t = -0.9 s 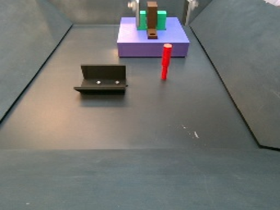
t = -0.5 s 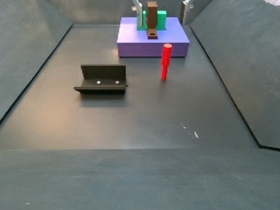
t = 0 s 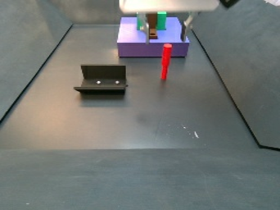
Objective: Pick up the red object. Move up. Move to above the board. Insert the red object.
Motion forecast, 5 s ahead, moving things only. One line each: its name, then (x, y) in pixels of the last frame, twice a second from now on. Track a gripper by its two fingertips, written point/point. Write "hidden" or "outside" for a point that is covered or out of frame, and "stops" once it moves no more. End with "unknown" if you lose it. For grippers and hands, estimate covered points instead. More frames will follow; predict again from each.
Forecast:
red peg: (166, 61) (166, 61) (166, 61) (168, 61) (172, 59) (175, 58) (178, 48) (183, 25) (187, 2) hidden hidden
gripper: (147, 42)/(180, 41) (153, 56)/(184, 54) (156, 59)/(186, 57) (156, 58)/(186, 56) (163, 57)/(177, 56) (167, 54)/(181, 54) (169, 56)/(183, 55) (170, 40)/(184, 40) outside outside outside

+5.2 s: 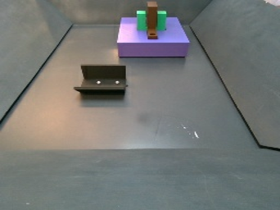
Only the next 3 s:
gripper: outside outside outside outside (142, 10)/(154, 10) (147, 11)/(159, 12) (146, 15)/(158, 16)

